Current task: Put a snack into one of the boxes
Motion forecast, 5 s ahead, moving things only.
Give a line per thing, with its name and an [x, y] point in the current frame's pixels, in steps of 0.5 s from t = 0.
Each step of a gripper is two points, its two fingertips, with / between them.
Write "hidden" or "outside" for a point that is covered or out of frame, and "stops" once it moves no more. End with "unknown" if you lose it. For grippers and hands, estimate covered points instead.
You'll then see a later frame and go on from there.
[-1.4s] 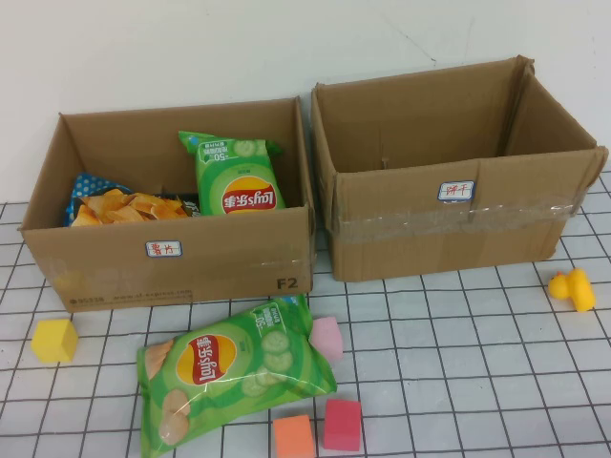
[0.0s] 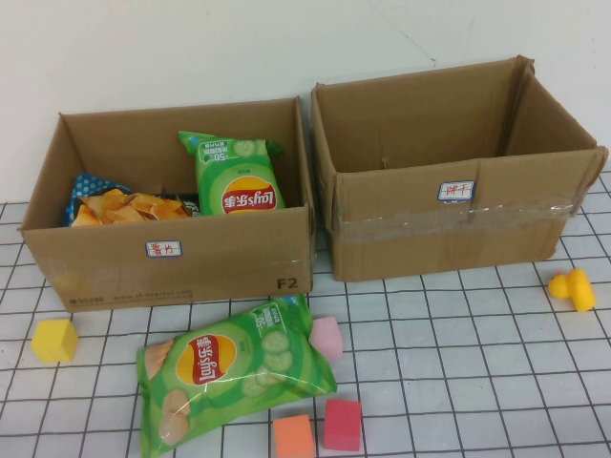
green Lay's chip bag: [230, 372] [230, 372] [230, 372] [230, 372] [230, 372] [230, 372] [230, 372] [230, 372] [236, 364] [243, 353] [244, 315]
robot's left gripper: outside outside outside outside outside outside [90, 408]/[96, 409] [170, 400]/[218, 437] [179, 405]/[221, 437] [202, 403]/[205, 405] [191, 361]/[193, 362]

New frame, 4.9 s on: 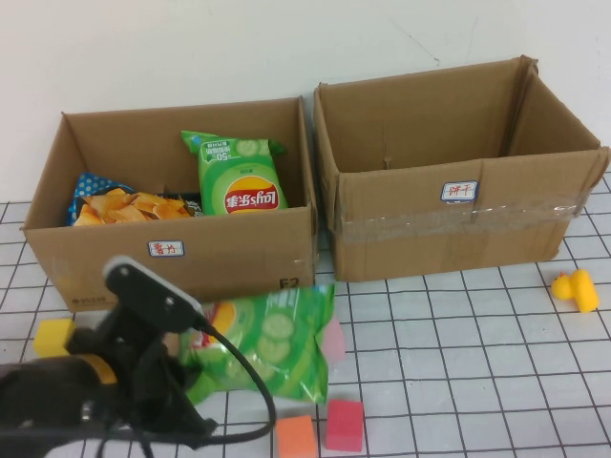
green Lay's chip bag: [248, 344] [229, 196] [229, 108] [215, 177] [210, 199] stops
robot's left gripper: [194, 375]/[196, 376] [180, 242]/[181, 243] [187, 126]/[188, 126] [149, 157]/[193, 180] [90, 62]/[91, 62] [36, 273]/[36, 273] [47, 367]/[47, 367] outside outside outside outside

